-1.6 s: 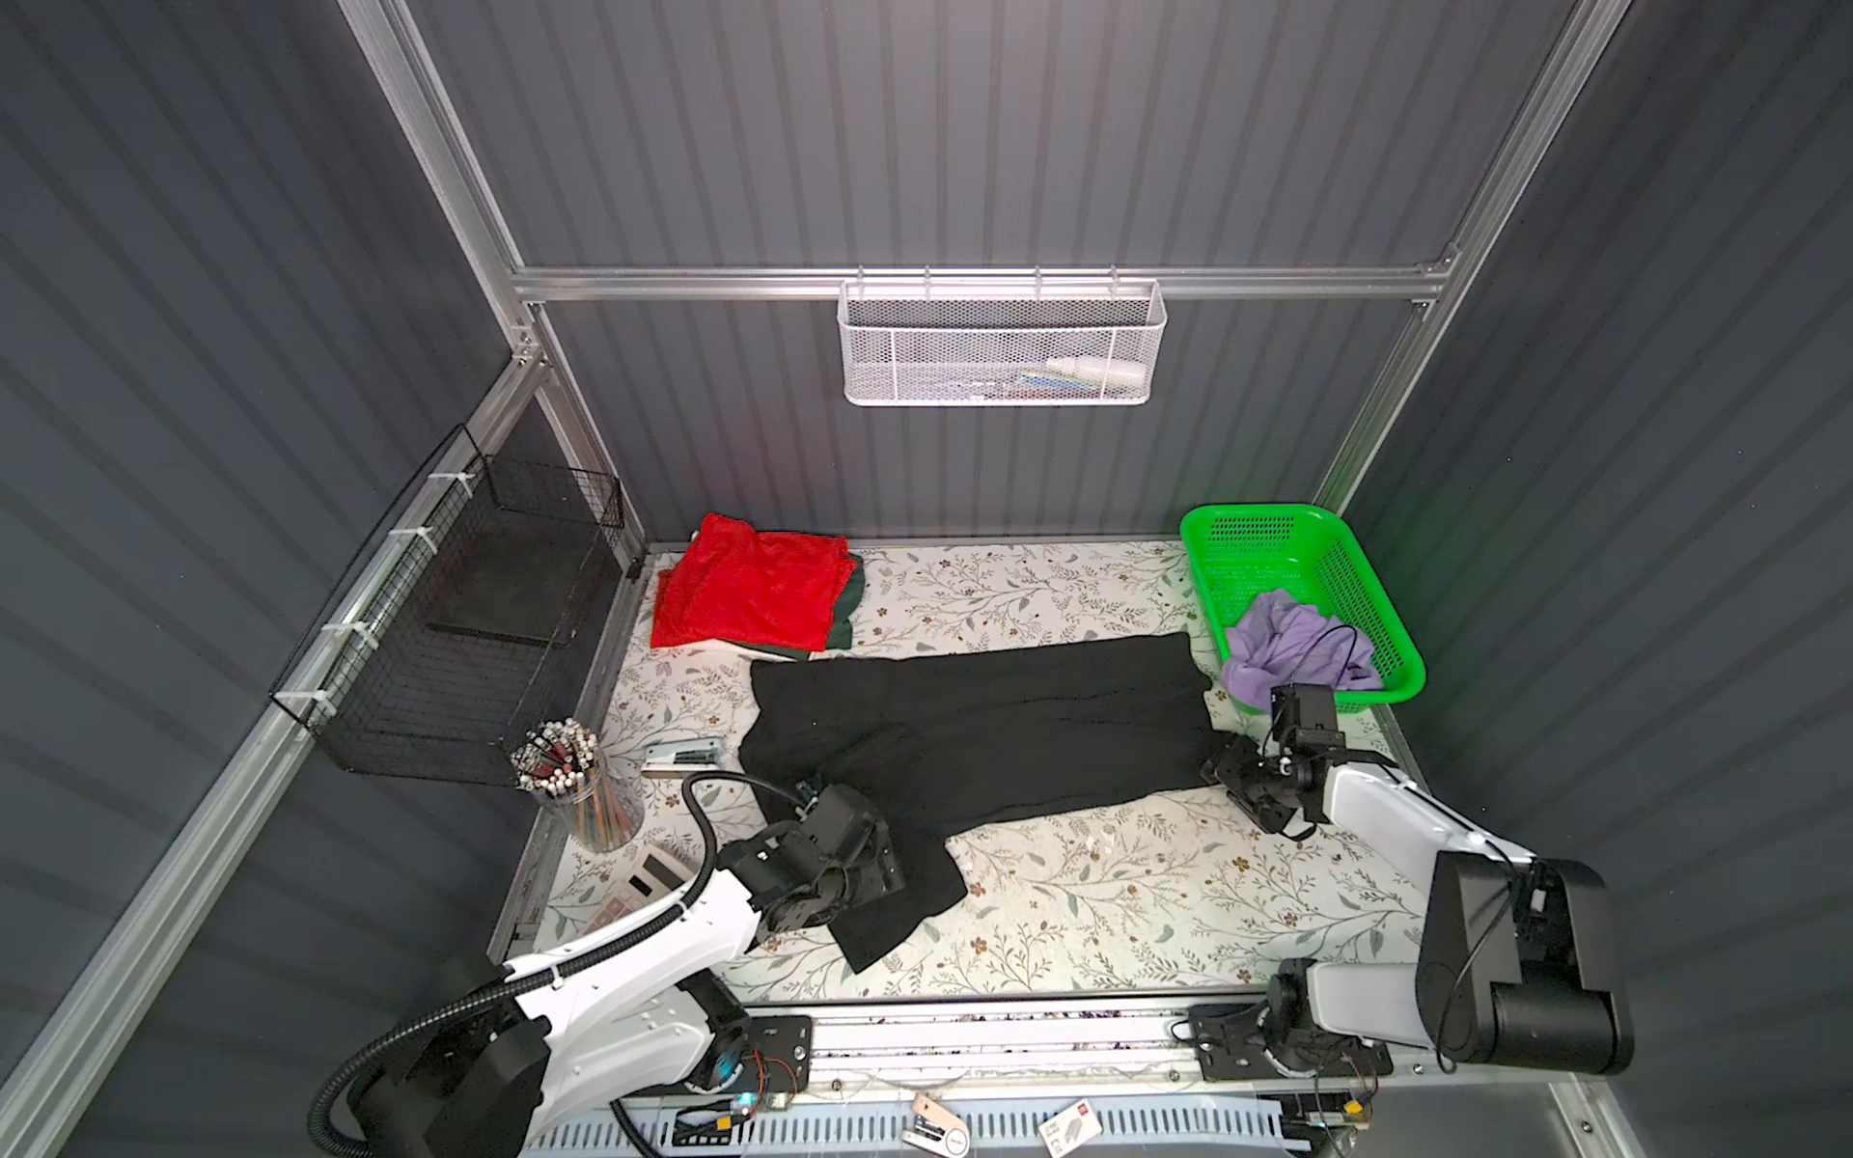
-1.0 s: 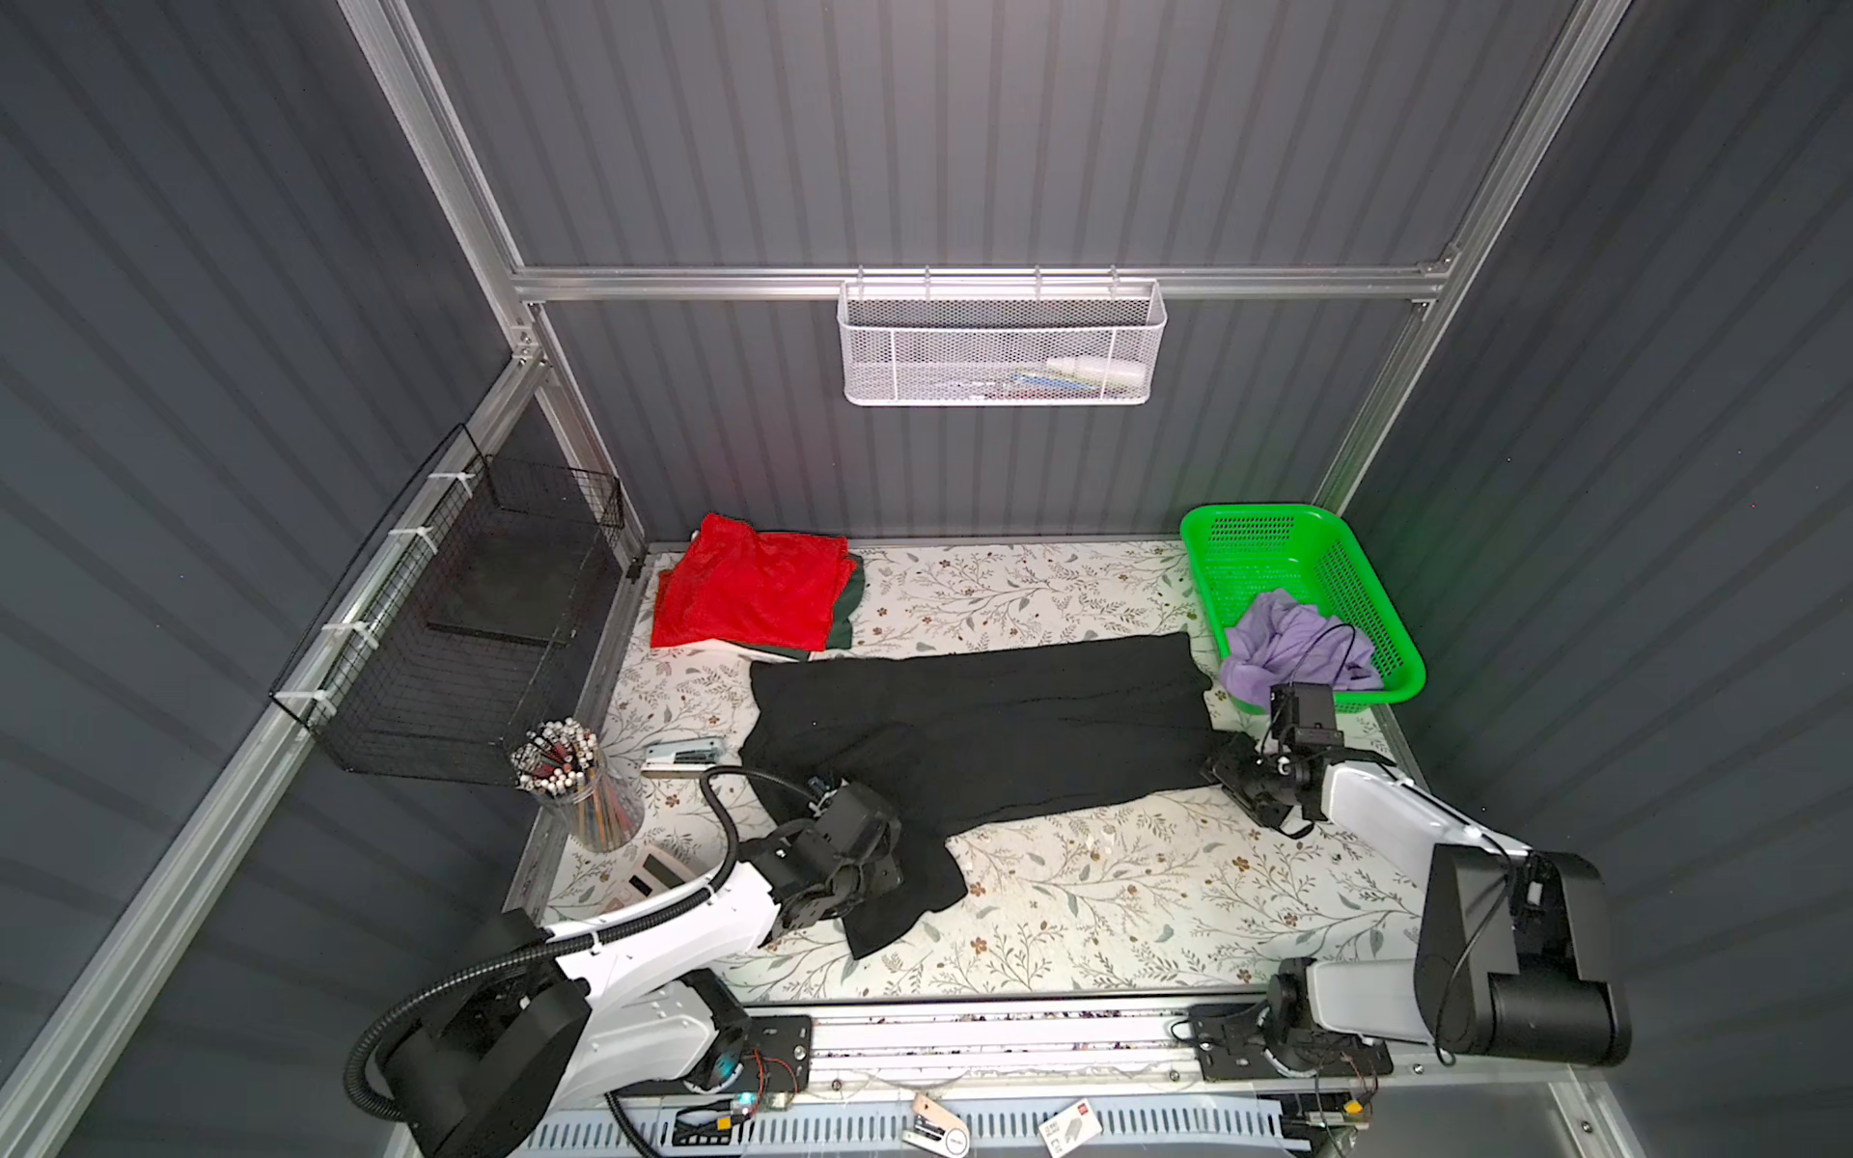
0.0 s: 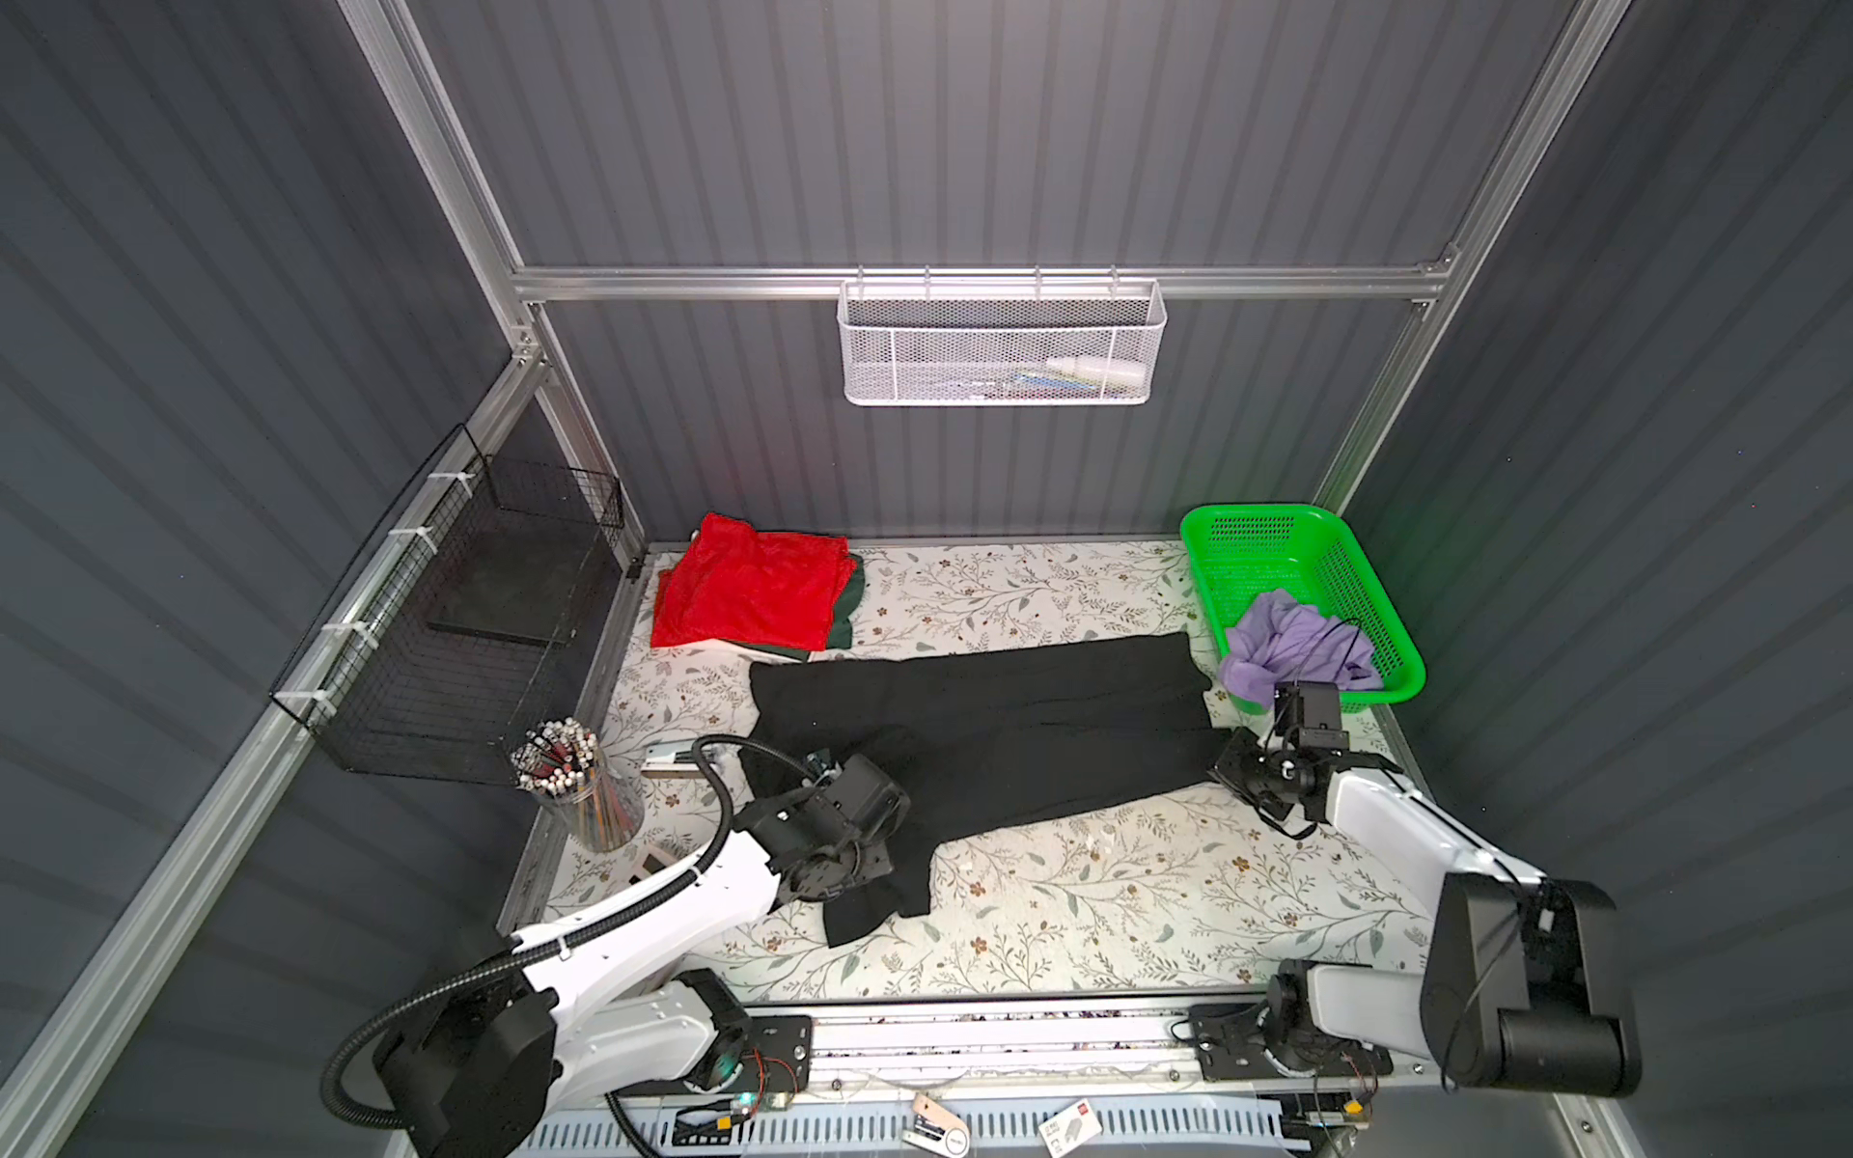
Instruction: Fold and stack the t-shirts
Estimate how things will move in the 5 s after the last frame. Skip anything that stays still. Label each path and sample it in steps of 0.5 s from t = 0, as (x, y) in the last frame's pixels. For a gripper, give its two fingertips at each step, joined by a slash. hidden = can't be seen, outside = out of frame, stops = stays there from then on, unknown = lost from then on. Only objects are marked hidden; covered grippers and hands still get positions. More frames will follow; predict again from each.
robot's left gripper: (861, 858)/(861, 858) (843, 852)/(843, 852) (832, 852)/(833, 852) (819, 820)/(820, 819) (808, 838)/(808, 838) (822, 847)/(823, 847) (833, 823)/(834, 823) (830, 818)/(831, 818) (802, 788)/(855, 781) (763, 777)/(828, 766) (760, 855)/(801, 842)
robot's right gripper: (1220, 771)/(1220, 771) (1232, 775)/(1232, 775) (1237, 788)/(1237, 788) (1247, 773)/(1247, 773) (1248, 782)/(1248, 782) (1231, 768)/(1232, 769) (1214, 748)/(1215, 748) (1199, 739)/(1200, 739) (1172, 719)/(1209, 734) (1075, 732)/(1113, 738) (961, 803)/(986, 801)

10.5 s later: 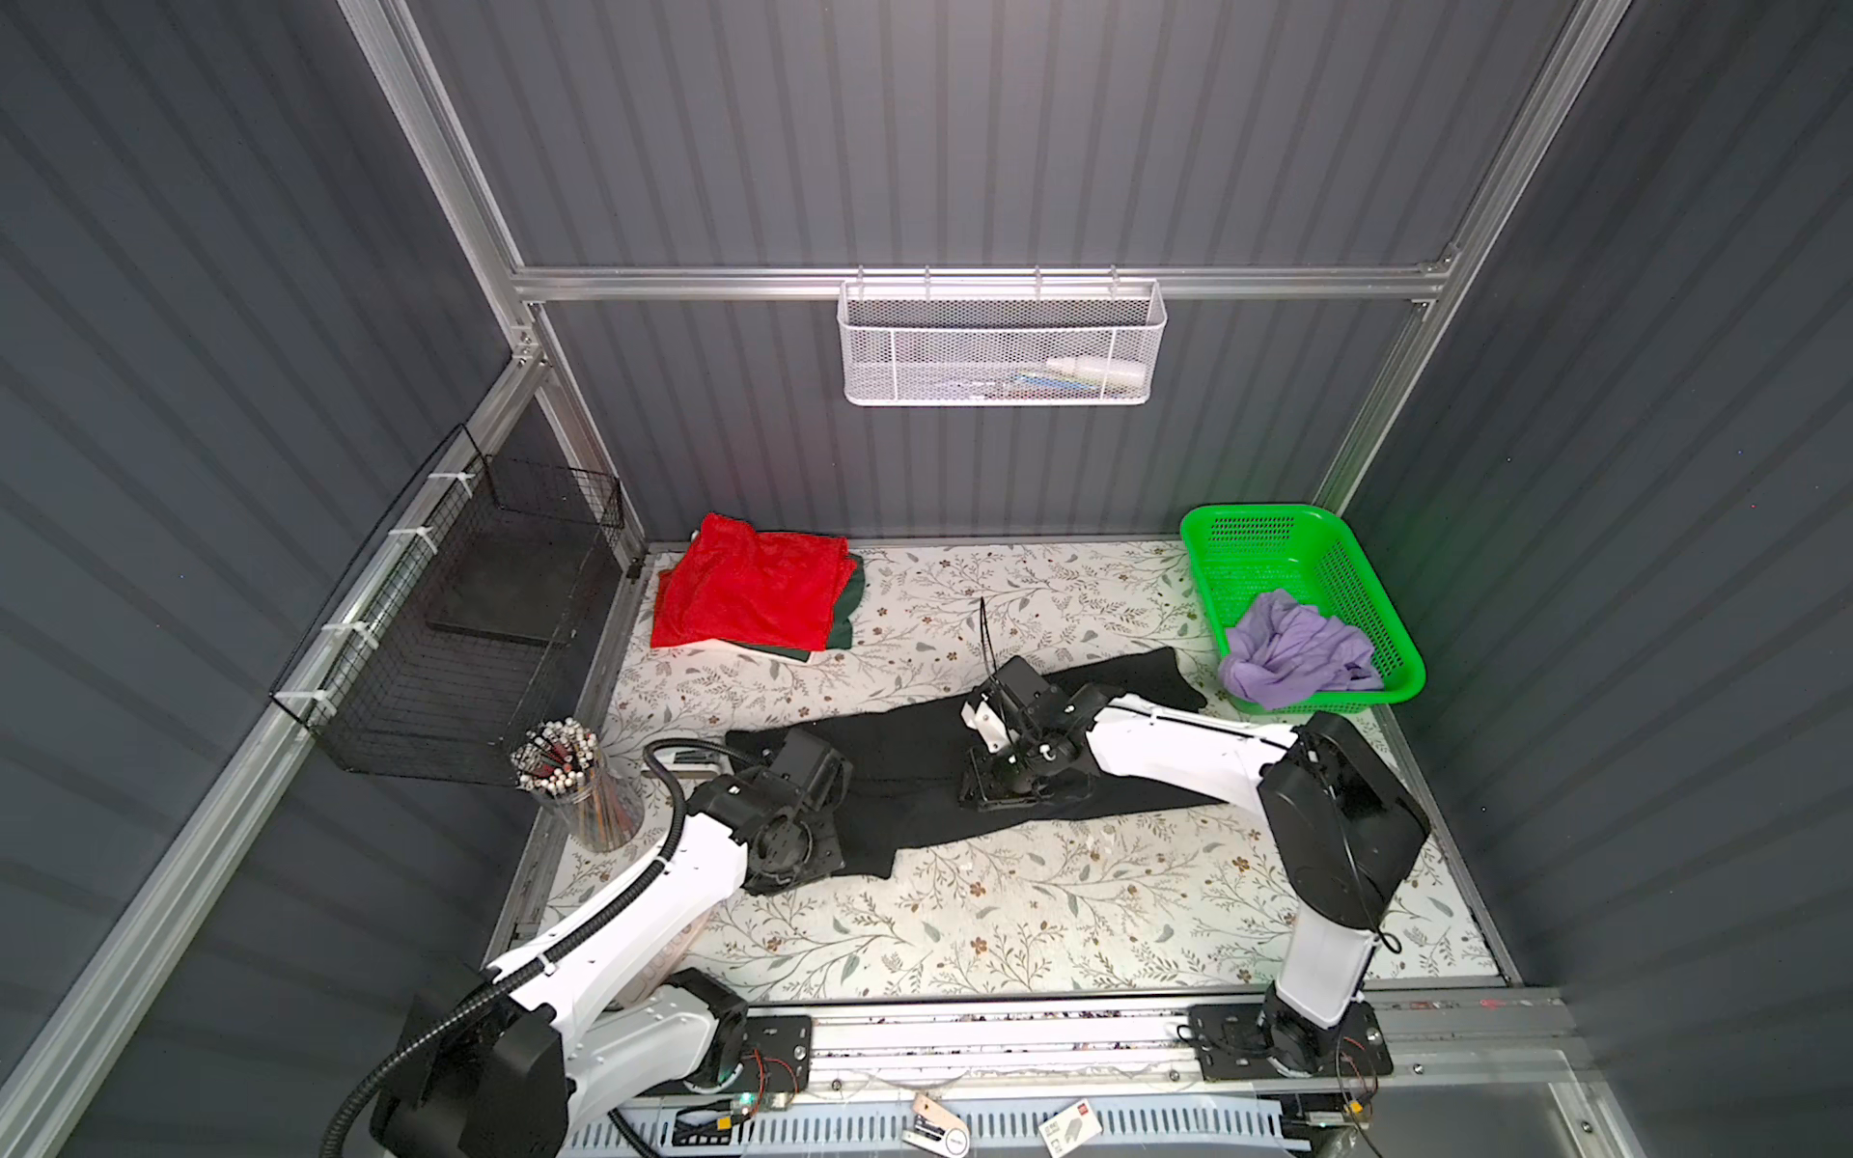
robot's left gripper: (808, 867)/(818, 864) (806, 864)/(807, 864) (822, 785)/(823, 785) (836, 711)/(836, 711) (805, 722)/(853, 705) (848, 757)/(897, 743) (844, 796)/(891, 780) (836, 818)/(883, 803) (858, 800)/(888, 789) (875, 781)/(875, 781) (892, 746)/(893, 746)
robot's right gripper: (958, 803)/(980, 801) (958, 803)/(980, 801) (970, 796)/(991, 795) (996, 778)/(1017, 779) (1004, 767)/(1031, 765) (1014, 755)/(1056, 752) (1030, 756)/(1071, 755) stops

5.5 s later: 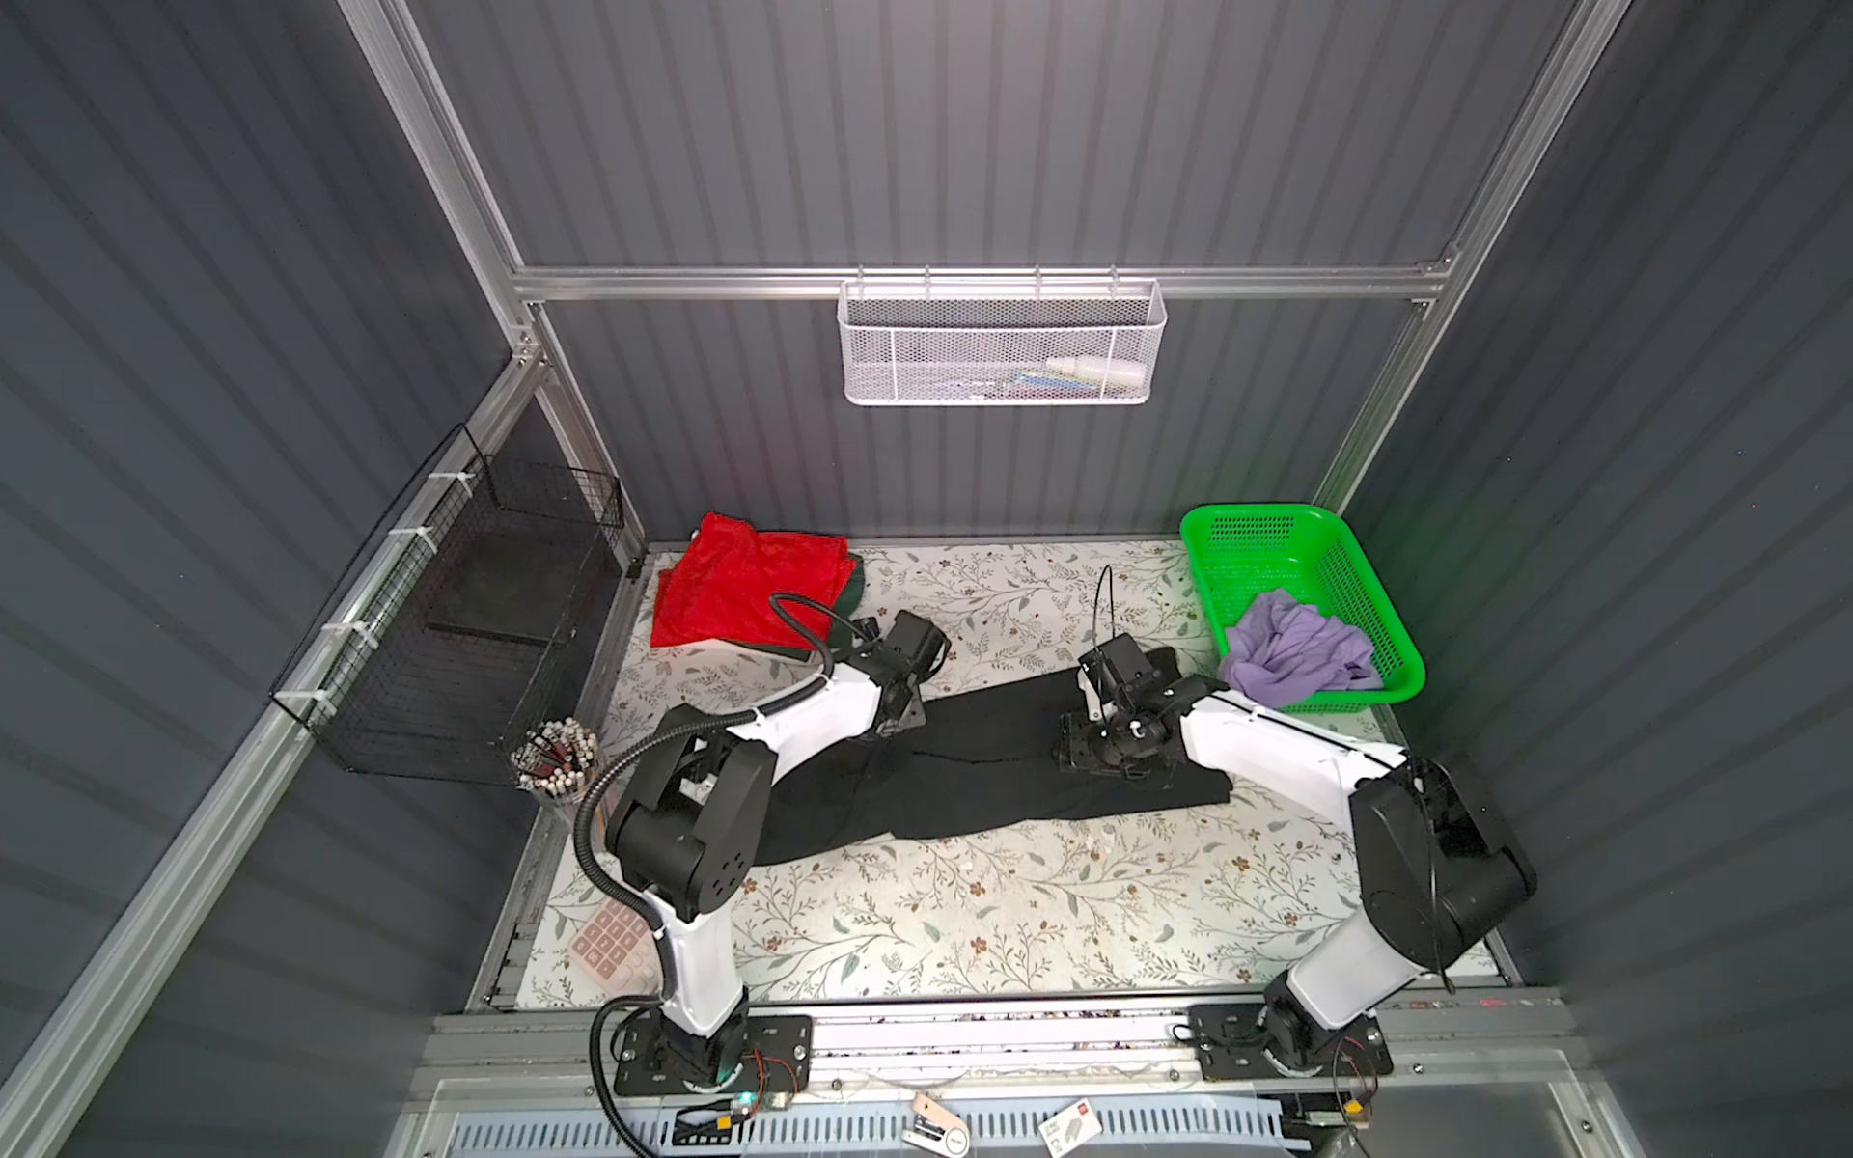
black t-shirt: (976, 758) (976, 756) (977, 756) (978, 756) (979, 755) (979, 753) (979, 753) (979, 753) (985, 745) (1023, 738) (1051, 741)
robot's left gripper: (881, 713)/(882, 713) (857, 704)/(911, 696) (806, 758)/(864, 743) (783, 816)/(823, 803) (789, 813)/(797, 810) (763, 791)/(773, 788) (761, 749)/(810, 734) (820, 784)/(869, 768) (840, 765)/(874, 754) (897, 692)/(929, 687) (943, 628)/(978, 627)
robot's right gripper: (1053, 756)/(1094, 760) (1066, 763)/(1113, 765) (1088, 767)/(1133, 768) (1103, 764)/(1148, 766) (1113, 760)/(1157, 766) (1123, 759)/(1165, 766) (1123, 739)/(1169, 747) (1069, 734)/(1117, 737) (1075, 739)/(1098, 740) (1089, 774)/(1107, 775) (1070, 797)/(1087, 798)

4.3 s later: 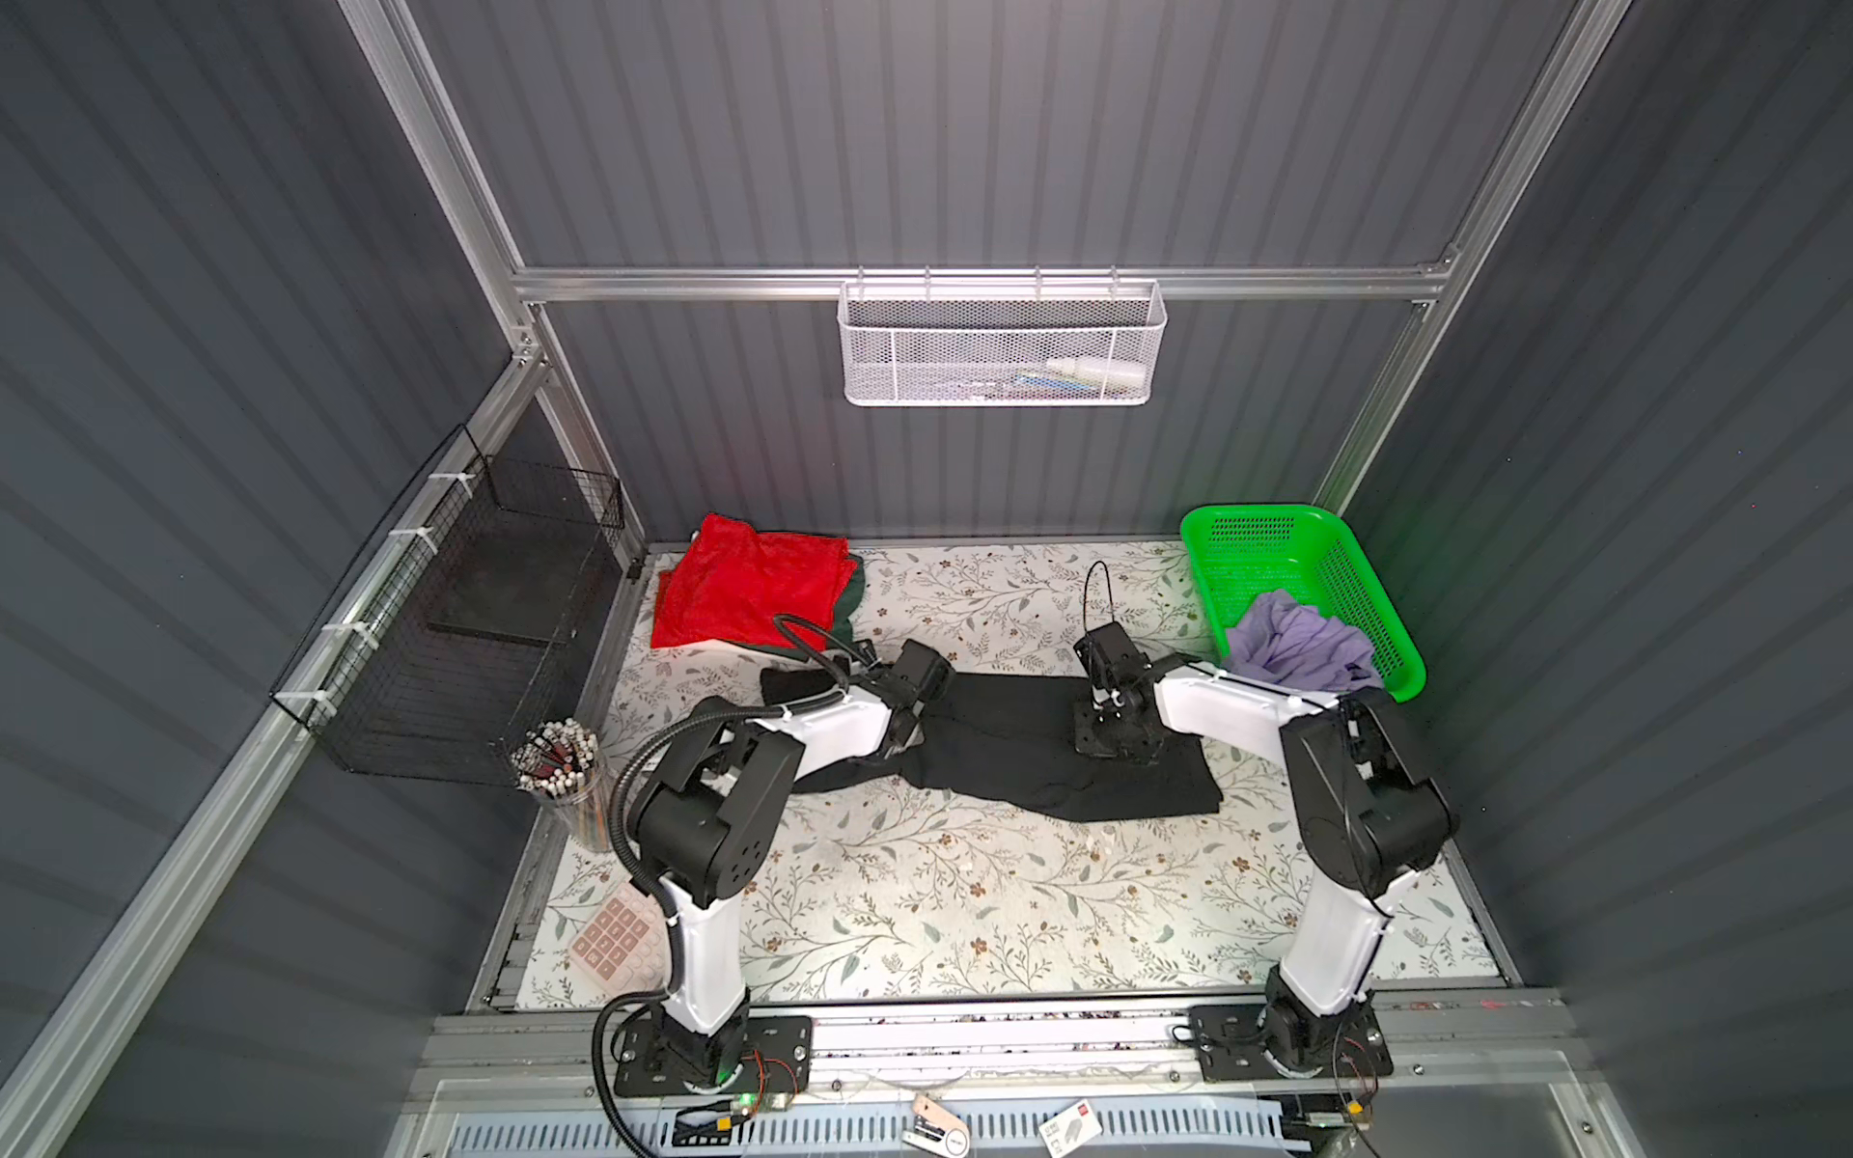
black t-shirt: (993, 735) (1057, 741) (1045, 741) (1047, 762) (1039, 750) (1039, 750) (1038, 748) (1034, 747) (1008, 749) stops
robot's left gripper: (860, 735)/(891, 728) (933, 652)/(967, 649) (945, 619)/(982, 620) (957, 598)/(993, 598) (943, 586)/(995, 584) (937, 605)/(993, 610) (924, 641)/(989, 649) (896, 747)/(964, 755) (850, 782)/(922, 782) (873, 855)/(941, 857) (922, 902)/(976, 912)
robot's right gripper: (1084, 749)/(1101, 750) (1079, 787)/(1097, 788) (1060, 805)/(1080, 806) (1049, 854)/(1077, 854) (1072, 806)/(1114, 808) (1108, 778)/(1159, 788) (1117, 816)/(1155, 824) (1105, 826)/(1130, 830) (1068, 865)/(1096, 866) (1093, 866)/(1137, 872) (1115, 903)/(1150, 910)

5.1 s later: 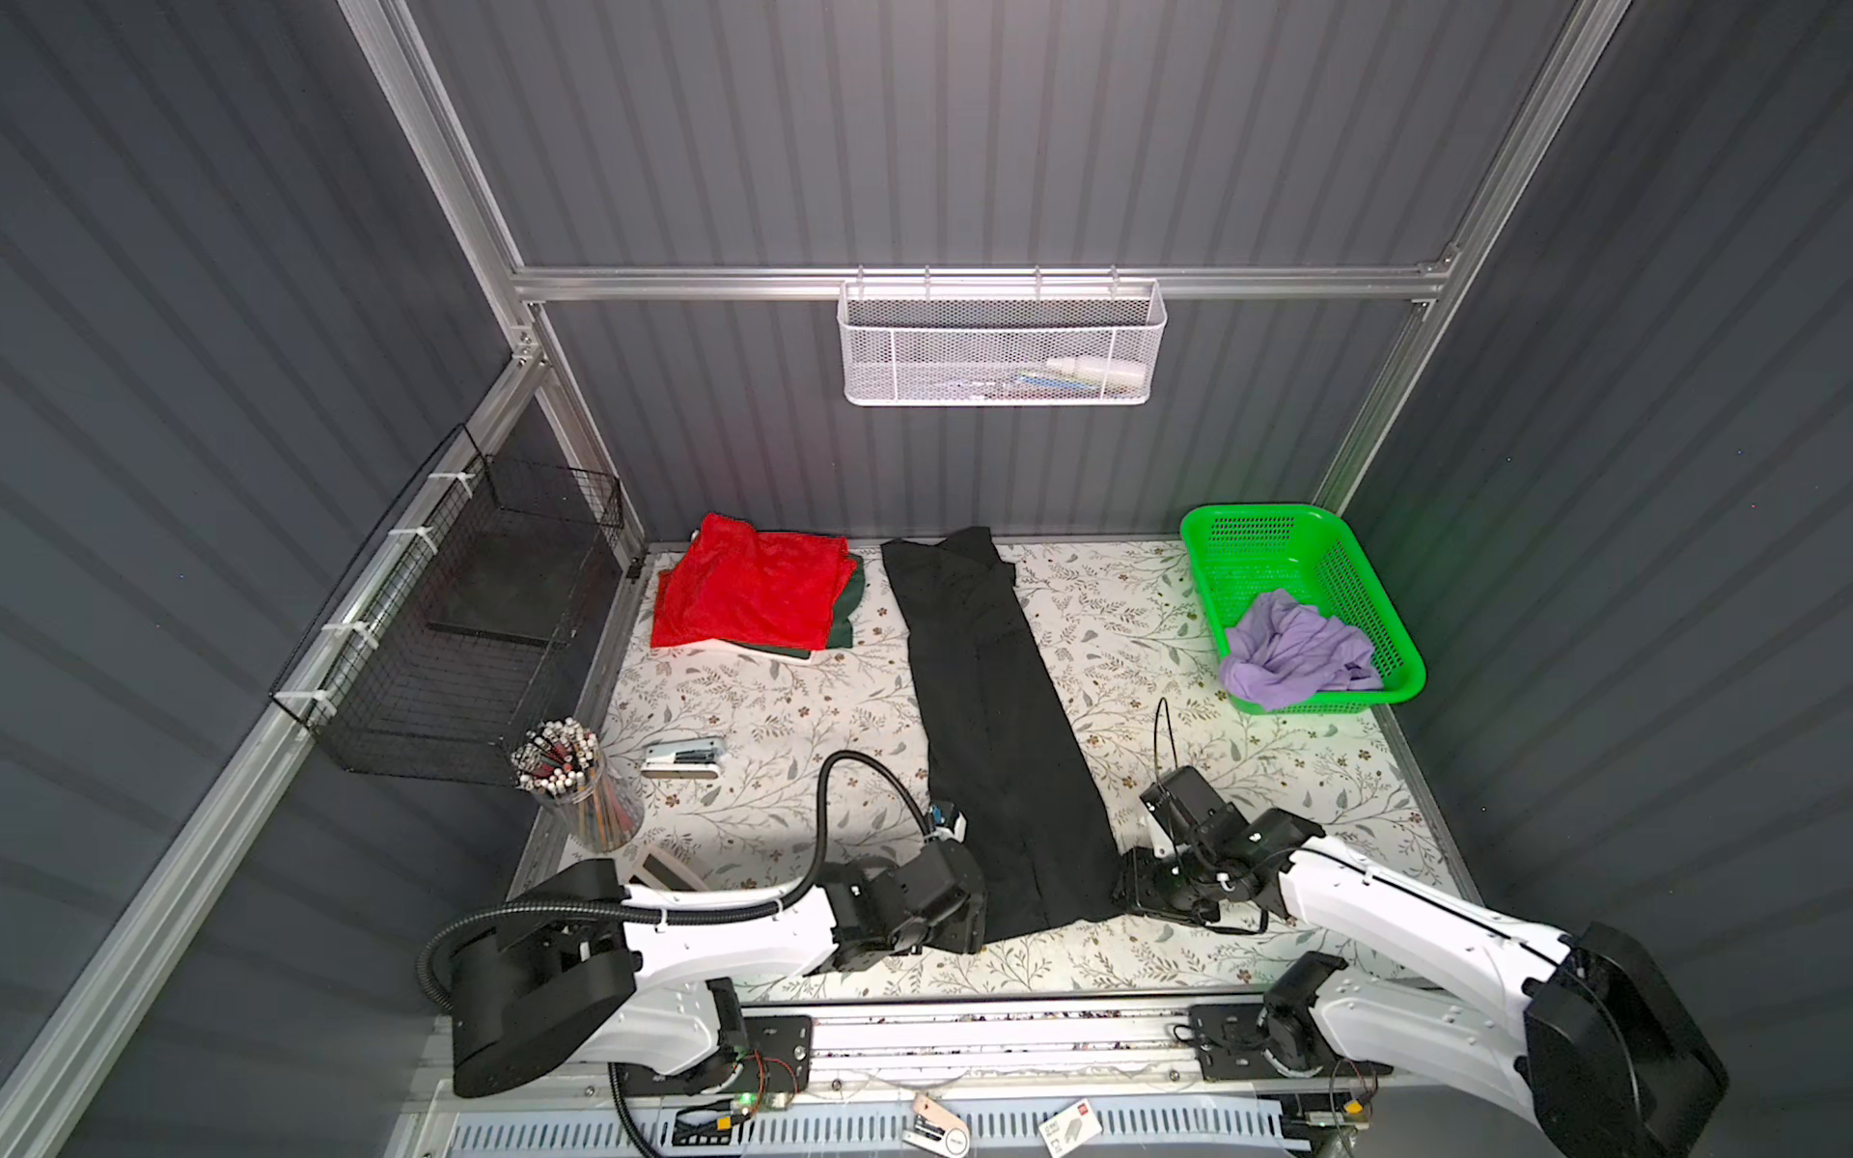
black t-shirt: (1002, 750) (1002, 750) (999, 756) (992, 738) (977, 688) stops
robot's left gripper: (939, 903)/(988, 914) (968, 910)/(969, 910) (973, 901)/(973, 901) (949, 857)/(949, 857) (906, 769)/(906, 769) (898, 726)/(898, 726) (851, 709)/(915, 695) (873, 801)/(936, 788) (877, 822)/(932, 805) (892, 819)/(945, 804) (899, 804)/(953, 791)
robot's right gripper: (1113, 900)/(1145, 906) (1121, 890)/(1122, 890) (1116, 879)/(1117, 880) (1109, 833)/(1110, 833) (1082, 748)/(1083, 748) (1056, 694)/(1057, 694) (1063, 688)/(1106, 707) (1079, 790)/(1114, 813) (1068, 782)/(1099, 804) stops

